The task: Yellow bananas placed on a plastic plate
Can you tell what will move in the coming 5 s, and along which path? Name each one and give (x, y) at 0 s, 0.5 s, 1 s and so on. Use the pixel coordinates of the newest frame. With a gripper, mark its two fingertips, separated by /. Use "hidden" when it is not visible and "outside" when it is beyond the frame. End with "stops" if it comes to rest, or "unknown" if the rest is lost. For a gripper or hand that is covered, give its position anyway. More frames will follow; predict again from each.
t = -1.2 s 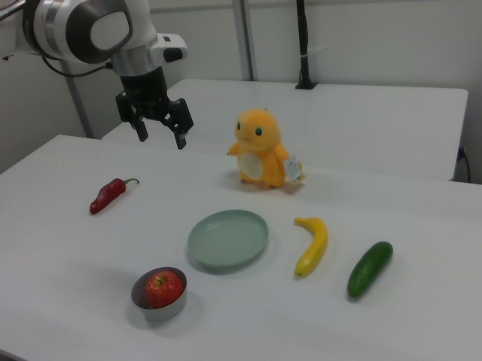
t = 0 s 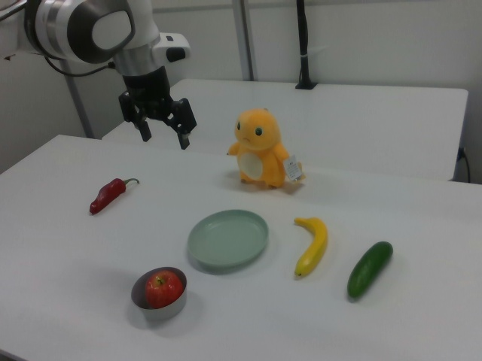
yellow banana: (316, 245) (316, 245) (316, 245) (316, 245) (316, 245) (315, 245) (313, 245) (311, 245) (310, 238) (310, 211) (280, 208)
gripper: (184, 147)/(149, 140) (240, 146)/(204, 141) (302, 182)/(264, 179) (312, 212)/(275, 209) (313, 239)/(277, 235) (319, 249)/(283, 246) (321, 258)/(290, 255) (317, 262)/(294, 259) (313, 262)/(300, 261) (316, 237)/(304, 237) (284, 196)/(271, 195)

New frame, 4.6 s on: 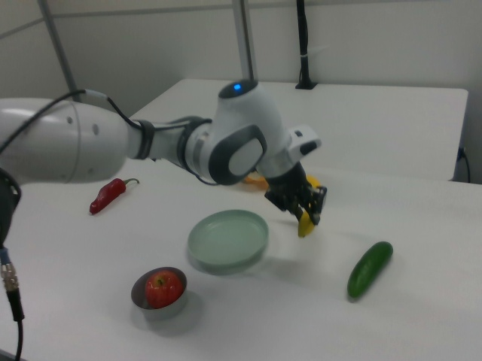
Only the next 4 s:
yellow banana: (310, 205) (270, 210) (230, 215) (224, 222) (228, 229) (232, 237) stops
gripper: (316, 222)/(304, 221) (266, 197)/(254, 196) (225, 227)/(214, 224) (219, 249)/(210, 246) (225, 253)/(214, 248) (230, 239)/(204, 228) (190, 173)/(164, 158) (145, 160)/(117, 145) (158, 161)/(124, 153)

